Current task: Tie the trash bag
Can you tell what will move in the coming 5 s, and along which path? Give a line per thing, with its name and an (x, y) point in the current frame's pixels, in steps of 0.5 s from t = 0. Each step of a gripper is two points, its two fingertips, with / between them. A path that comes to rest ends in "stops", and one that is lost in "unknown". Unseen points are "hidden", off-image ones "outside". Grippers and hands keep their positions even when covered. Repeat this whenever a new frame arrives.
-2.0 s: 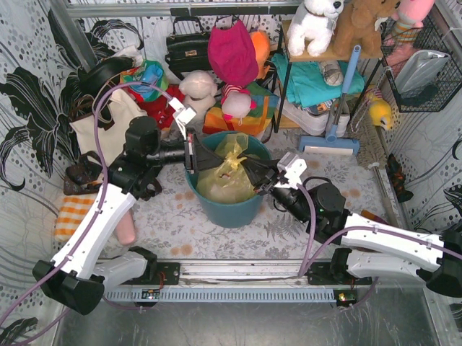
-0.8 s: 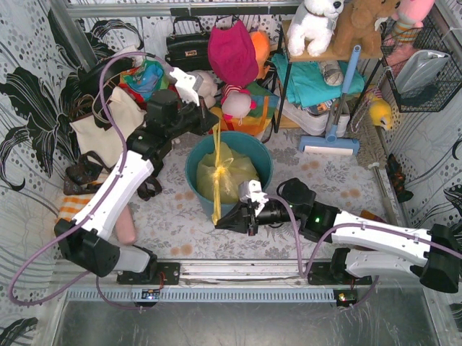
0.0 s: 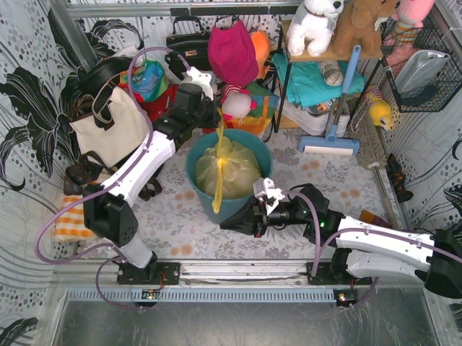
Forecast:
robot's left gripper: (218, 115)/(218, 115) (225, 93)/(225, 93) (234, 118)/(234, 118) (234, 125)/(234, 125) (234, 126)/(234, 126) (234, 81)/(234, 81) (223, 112)/(223, 112) (224, 80)/(224, 80) (230, 120)/(231, 121) (229, 102)/(229, 102) (237, 103)/(237, 103)
robot's right gripper: (219, 228)/(219, 228) (223, 205)/(225, 196) (232, 207)/(234, 184) (228, 223)/(223, 198) (216, 207)/(216, 207) (215, 179)/(215, 179) (227, 213)/(227, 213) (225, 194)/(225, 194) (230, 191)/(234, 178) (231, 178)/(233, 166) (230, 180)/(228, 162)

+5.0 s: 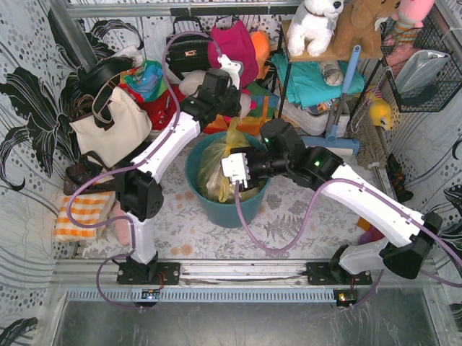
robot's left gripper: (237, 104)/(237, 104) (236, 106)/(236, 106) (237, 107)/(237, 107) (234, 109)/(234, 109) (221, 91)/(221, 91) (232, 84)/(232, 84) (236, 112)/(236, 112) (247, 98)/(247, 98) (245, 104)/(245, 104) stops
robot's right gripper: (230, 180)/(227, 163) (224, 181)/(219, 166) (215, 175)/(215, 174) (217, 164)/(217, 164) (222, 163)/(222, 163) (231, 127)/(231, 127) (226, 172)/(230, 151) (222, 181)/(218, 159) (220, 180)/(213, 164) (218, 180)/(211, 167) (210, 174)/(210, 174)

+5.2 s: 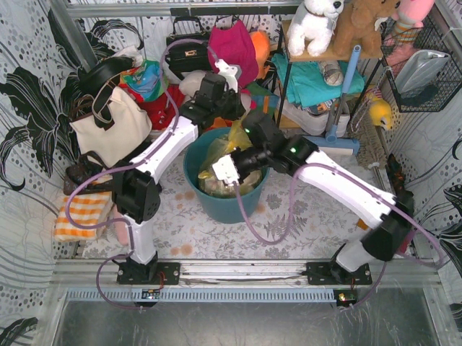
robot's left gripper: (243, 108)/(243, 108) (233, 99)/(233, 99) (222, 81)/(222, 81) (215, 91)/(215, 91) (206, 90)/(206, 90) (198, 76)/(198, 76) (200, 114)/(200, 114) (178, 91)/(193, 91) (147, 132)/(175, 127) (135, 177)/(160, 166) (142, 175)/(165, 168)
robot's right gripper: (212, 173)/(212, 173) (217, 157)/(217, 157) (230, 133)/(230, 133) (228, 148)/(228, 148) (235, 165)/(235, 165) (234, 141)/(234, 141) (239, 170)/(239, 170) (250, 165)/(266, 137) (279, 150)/(308, 135) (323, 173)/(350, 173) (332, 177)/(357, 183)

